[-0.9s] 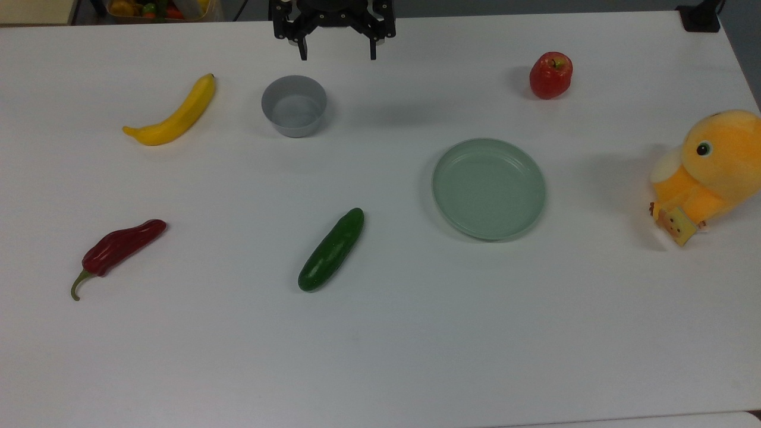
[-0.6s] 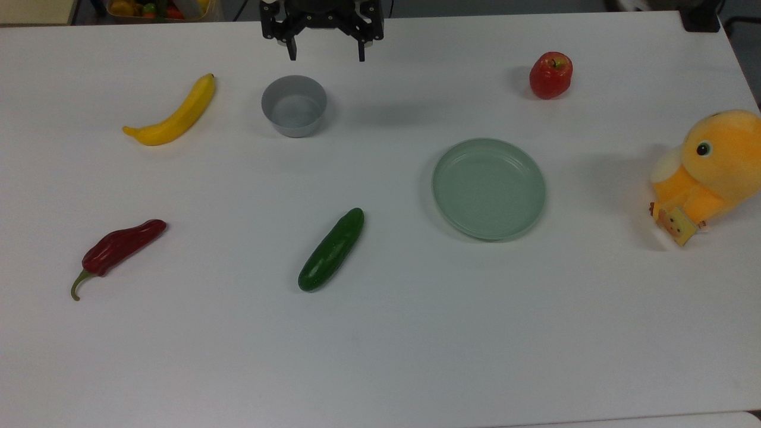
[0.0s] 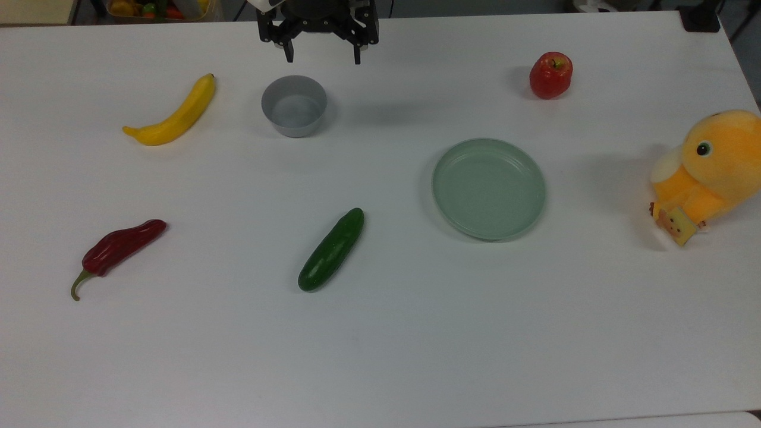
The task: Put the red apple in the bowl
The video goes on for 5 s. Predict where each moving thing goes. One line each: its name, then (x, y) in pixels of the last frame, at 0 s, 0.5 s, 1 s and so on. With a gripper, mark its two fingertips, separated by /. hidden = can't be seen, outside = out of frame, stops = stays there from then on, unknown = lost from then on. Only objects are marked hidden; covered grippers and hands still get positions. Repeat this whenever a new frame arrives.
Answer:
gripper: (294, 59)/(355, 59) (309, 68)/(369, 66) (355, 66)/(416, 61) (422, 54)/(480, 45) (432, 56)/(490, 46) (484, 41)/(536, 27) (530, 43)/(573, 24) (541, 75)/(578, 56) (541, 82)/(573, 65) (542, 84)/(568, 70) (542, 85)/(566, 73)

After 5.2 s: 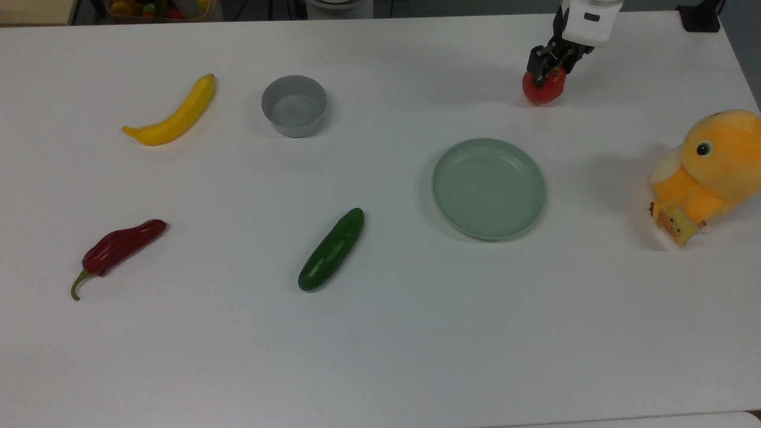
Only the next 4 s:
red apple: (543, 82) (520, 78) (438, 73) (352, 73) (304, 77) (299, 98) stops
gripper: (541, 86)/(565, 74) (518, 79)/(547, 69) (438, 67)/(471, 62) (310, 74)/(347, 70) (289, 81)/(323, 76) (273, 94)/(321, 87) (271, 83)/(326, 86) (279, 53)/(339, 56) (288, 57)/(347, 57)

